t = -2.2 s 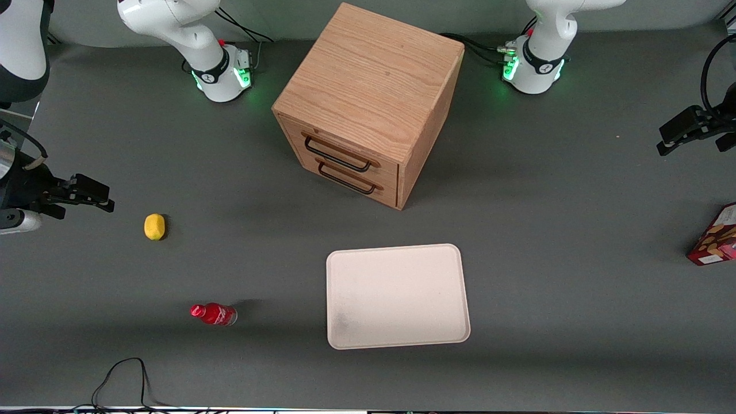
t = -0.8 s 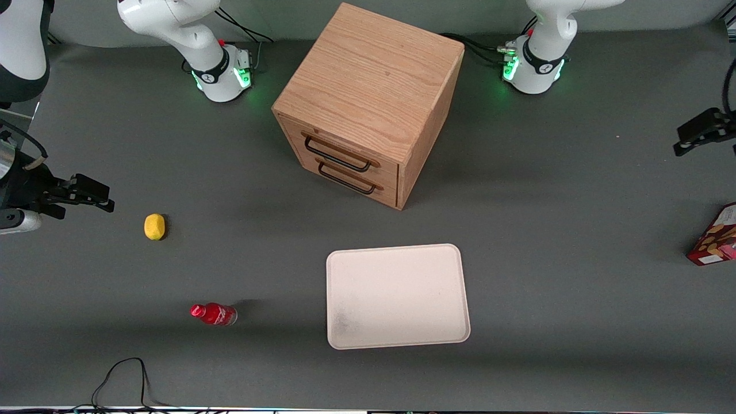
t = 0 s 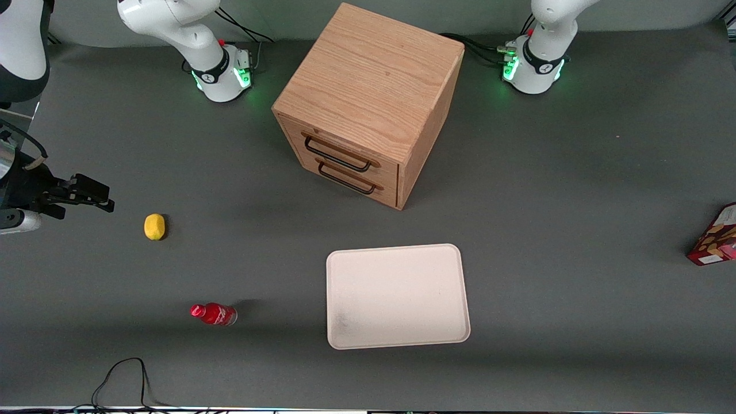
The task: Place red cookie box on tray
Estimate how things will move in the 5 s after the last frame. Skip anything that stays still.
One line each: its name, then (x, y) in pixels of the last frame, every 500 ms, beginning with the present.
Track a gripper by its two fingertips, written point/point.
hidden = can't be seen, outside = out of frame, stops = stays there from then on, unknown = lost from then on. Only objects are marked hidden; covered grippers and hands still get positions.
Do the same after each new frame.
gripper: outside outside outside outside (735, 212)/outside (718, 220)/outside (735, 231)/outside outside outside outside outside

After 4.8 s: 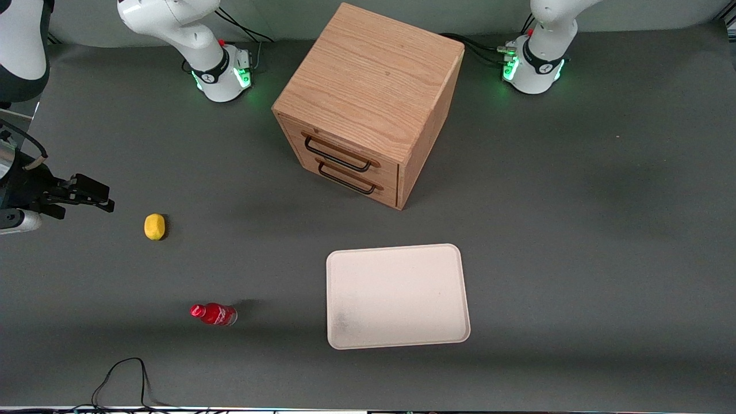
red cookie box: hidden (696, 195) (566, 186) (488, 187) (462, 212) (457, 240) (452, 267) (450, 284) stops
gripper: outside (700, 199)/(702, 199) (565, 188)/(567, 188) (481, 187)/(483, 187) (461, 214)/(462, 214) (464, 250)/(466, 250) (452, 278)/(453, 278) (449, 288)/(450, 288) (448, 292)/(454, 291) (437, 292)/(468, 289) (445, 255)/(487, 250)

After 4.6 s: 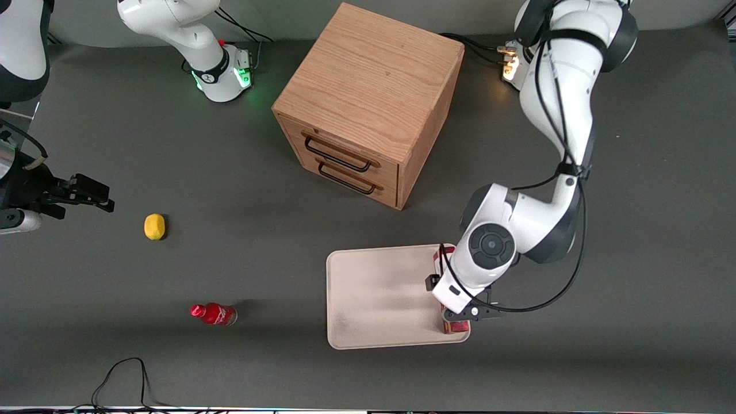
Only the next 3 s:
gripper: (437, 288)/(472, 285) (456, 235)/(500, 231) (529, 174)/(584, 167) (657, 168)/(716, 166) (654, 173)/(710, 170) (663, 171)/(718, 168) (639, 167)/(693, 164)

